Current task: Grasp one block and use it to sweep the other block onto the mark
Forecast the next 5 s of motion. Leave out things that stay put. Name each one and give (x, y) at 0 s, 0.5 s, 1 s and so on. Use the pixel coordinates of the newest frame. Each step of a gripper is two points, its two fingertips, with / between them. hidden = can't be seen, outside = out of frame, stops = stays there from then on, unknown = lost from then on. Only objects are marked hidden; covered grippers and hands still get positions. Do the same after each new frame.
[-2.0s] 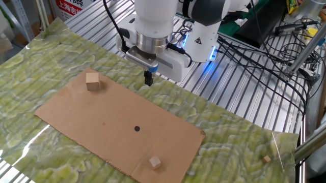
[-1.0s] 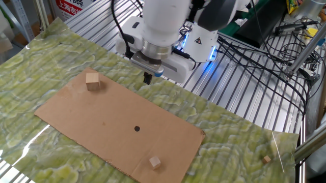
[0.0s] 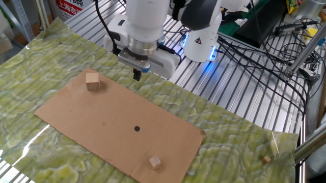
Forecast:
gripper: (137, 79)/(137, 79) (129, 74)/(129, 74) (128, 73)/(128, 73) (129, 73)/(129, 73) (128, 73)/(128, 73) (117, 69)/(117, 69) (106, 65)/(106, 65) (101, 66)/(101, 66) (102, 66)/(102, 66) (101, 66)/(101, 66) (91, 61)/(91, 61)

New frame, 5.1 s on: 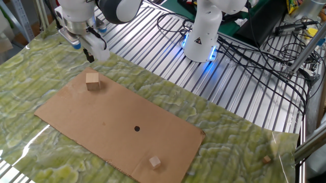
gripper: (91, 61)/(91, 61) (92, 61)/(92, 61) (94, 62)/(94, 62) (93, 64)/(93, 64) (90, 72)/(90, 72) (89, 77)/(89, 77) (88, 77)/(88, 77) (88, 77)/(88, 77) (88, 77)/(88, 77) (88, 68)/(90, 85) (91, 68)/(93, 83)

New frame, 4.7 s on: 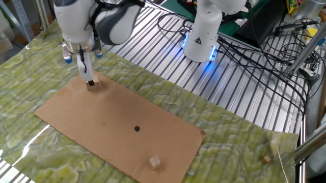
large wooden block: (93, 82) (93, 82) (93, 82) (93, 82) (93, 82) (93, 82) (93, 82) (93, 82) (95, 81) (103, 82) (108, 83)
gripper: (90, 68)/(92, 84) (91, 68)/(94, 84) (92, 72)/(94, 87) (93, 74)/(95, 88) (93, 74)/(95, 89) (93, 74)/(95, 89) (93, 74)/(95, 89) (93, 74)/(95, 89) (95, 77)/(97, 86) (105, 77)/(107, 86) (107, 78)/(111, 86)

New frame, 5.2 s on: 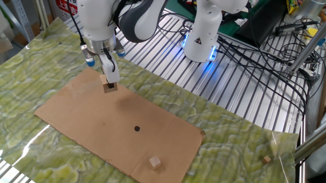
large wooden block: (108, 83) (108, 82) (109, 84) (119, 94) (131, 105) (142, 118) (144, 119) (149, 126) (160, 139) (162, 148) (162, 148)
gripper: (107, 78)/(111, 86) (106, 77)/(111, 85) (106, 79)/(113, 86) (115, 87)/(122, 95) (126, 98)/(133, 106) (139, 111)/(145, 120) (140, 113)/(148, 122) (143, 118)/(151, 126) (155, 131)/(164, 140) (159, 142)/(166, 152) (158, 140)/(167, 150)

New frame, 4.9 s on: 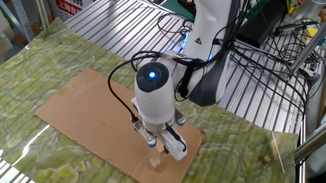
large wooden block: (162, 147) (163, 149) (165, 154) (166, 158) (167, 163) (166, 167) (165, 168) (158, 166) (151, 158) (153, 155) (162, 161)
small pale wooden block: (155, 163) (155, 163) (155, 163) (155, 163) (155, 163) (155, 163) (155, 163) hidden hidden (148, 155) (148, 155)
gripper: (158, 140)/(167, 150) (159, 141)/(167, 151) (164, 147)/(171, 158) (162, 151)/(170, 161) (167, 157)/(174, 168) (166, 159)/(173, 169) (163, 162)/(170, 173) (159, 160)/(166, 171) (148, 148)/(155, 160) (145, 145)/(152, 156) (157, 148)/(163, 160)

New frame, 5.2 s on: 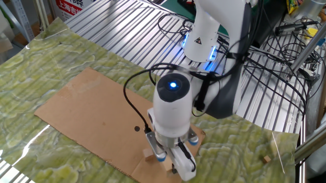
large wooden block: (169, 165) (167, 169) (166, 169) (159, 172) (152, 173) (149, 169) (147, 161) (147, 159) (148, 159) (146, 157) (142, 155)
gripper: (165, 155)/(172, 168) (167, 161)/(174, 173) (165, 160)/(171, 172) (161, 162)/(168, 175) (150, 164)/(156, 177) (150, 160)/(155, 173) (145, 152)/(152, 164) (146, 151)/(153, 162) (151, 153)/(159, 165) (139, 148)/(148, 158) (141, 148)/(149, 159)

